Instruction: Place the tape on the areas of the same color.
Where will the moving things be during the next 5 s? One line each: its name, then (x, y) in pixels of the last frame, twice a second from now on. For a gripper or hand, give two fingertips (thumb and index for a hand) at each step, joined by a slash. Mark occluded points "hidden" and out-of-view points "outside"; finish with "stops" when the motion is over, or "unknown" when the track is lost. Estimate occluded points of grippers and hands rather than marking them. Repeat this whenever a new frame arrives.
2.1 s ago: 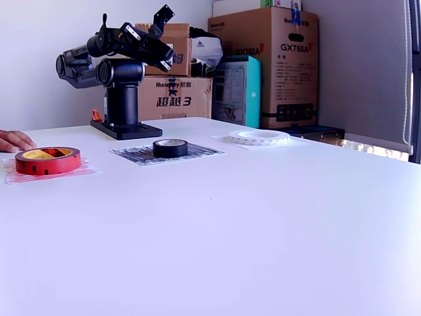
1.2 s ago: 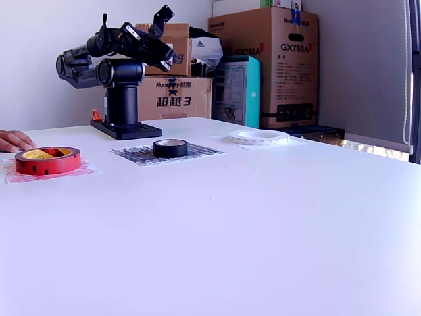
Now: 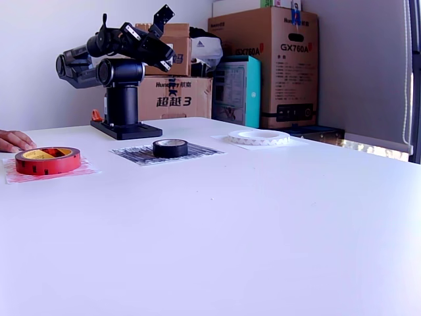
hand with watch on the right: (16, 151)/(30, 148) (16, 151)/(30, 148) (16, 151)/(30, 148) (16, 151)/(30, 148) (16, 151)/(30, 148) (16, 151)/(30, 148) (16, 151)/(30, 148) (16, 151)/(30, 148) (18, 151)/(31, 148) (30, 131)/(48, 139) (136, 145)/(164, 144)

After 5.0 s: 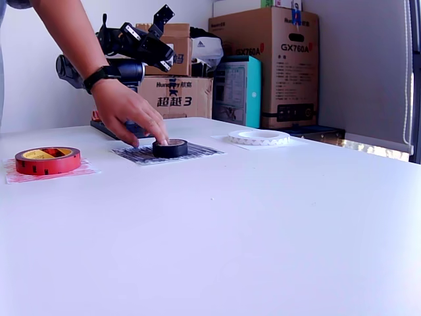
red tape roll: (48, 161) (47, 161) (99, 150) (140, 169) (182, 188) (182, 188) (182, 188) (206, 196) (247, 210) (277, 219) (331, 238)
black tape roll: (170, 148) (32, 145) (78, 125) (128, 154) (177, 184) (177, 184) (177, 184) (200, 192) (242, 206) (273, 217) (325, 235)
white tape roll: (259, 138) (259, 138) (259, 138) (259, 138) (259, 138) (250, 106) (242, 151) (262, 168) (252, 171) (233, 191) (224, 230)
hand with watch on the right: (136, 145)/(164, 144) (16, 139)/(26, 142) (58, 128)/(70, 122) (140, 133)/(157, 129) (223, 138)/(244, 137) (211, 119)/(232, 107) (200, 154)/(223, 150) (141, 177)/(194, 171) (117, 187)/(172, 185) (160, 172)/(216, 171) outside

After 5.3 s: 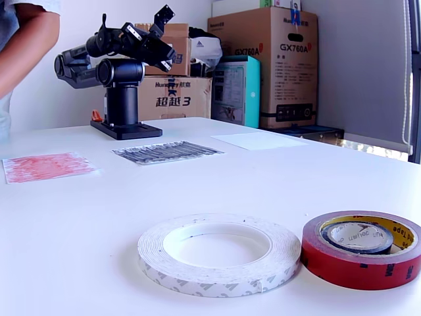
black robot gripper: (169, 57)/(173, 53) (169, 58)/(173, 54) (169, 42)/(173, 38) outside outside outside outside (226, 33)/(232, 32) (225, 76)/(232, 74) (225, 118)/(232, 117) (224, 162)/(232, 161)

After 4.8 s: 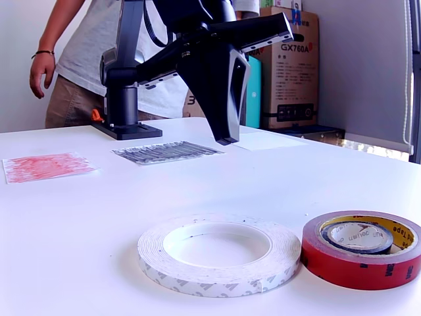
black robot gripper: (224, 144)/(232, 142) (223, 184)/(232, 183) (220, 199)/(229, 198) (217, 201)/(233, 199) (200, 198)/(242, 190) (166, 210)/(208, 205) (151, 211)/(191, 206) (150, 213)/(190, 208) (160, 218)/(200, 214) (158, 226)/(197, 222) (159, 226)/(194, 223)
hand with watch on the right: outside outside outside outside outside (268, 128)/(275, 134) (297, 131)/(299, 136) (356, 148)/(362, 152) (399, 155)/(403, 159) outside outside
hand with bracelet on the left: (47, 88)/(41, 97) (64, 86)/(59, 98) (69, 99)/(65, 111) (83, 119)/(78, 128) (104, 117)/(99, 124) outside outside outside (262, 125)/(256, 128) (297, 136)/(292, 140) outside

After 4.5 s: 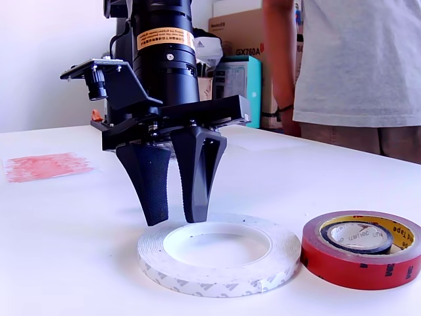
red tape roll: (364, 250) (364, 250) (365, 250) (369, 249) (371, 248) (379, 249) (392, 249) (398, 250) stops
black tape roll: (357, 246) (357, 246) (357, 246) (361, 244) (363, 244) (369, 244) (382, 245) (388, 245) stops
white tape roll: (219, 253) (220, 253) (221, 252) (227, 248) (230, 245) (241, 238) (271, 225) (286, 218) (286, 218) (286, 218) (255, 221)
black robot gripper: (158, 226)/(197, 222) (159, 226)/(194, 223) (161, 227)/(192, 225) (162, 227)/(188, 225) (164, 227)/(187, 224) (173, 222)/(198, 220) (222, 185)/(238, 184) (252, 125)/(261, 123) (246, 105)/(265, 101) (230, 136)/(273, 127) (248, 177)/(297, 168)
hand with watch on the right: outside outside outside outside outside outside outside outside outside (375, 162)/(362, 168) (296, 175)/(287, 194)
hand with bracelet on the left: (297, 136)/(292, 140) outside outside outside outside outside outside outside (399, 152)/(396, 159) (359, 145)/(354, 150) (346, 134)/(343, 141)

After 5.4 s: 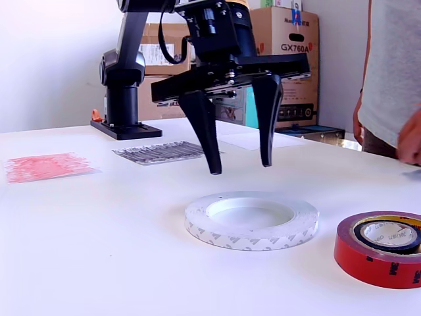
black robot gripper: (216, 174)/(267, 167) (205, 165)/(252, 162) (209, 122)/(256, 117) (223, 121)/(271, 116) (204, 83)/(251, 75) (178, 58)/(224, 47) (170, 152)/(210, 147) (178, 139)/(217, 130) (189, 160)/(228, 152) (184, 176)/(223, 170) (180, 200)/(217, 199)
hand with bracelet on the left: (364, 138)/(362, 145) (375, 140)/(372, 149) (392, 141)/(389, 150) (400, 142)/(397, 151) (399, 142)/(396, 151) (399, 142)/(396, 152) (398, 143)/(395, 153) (398, 143)/(396, 152) stops

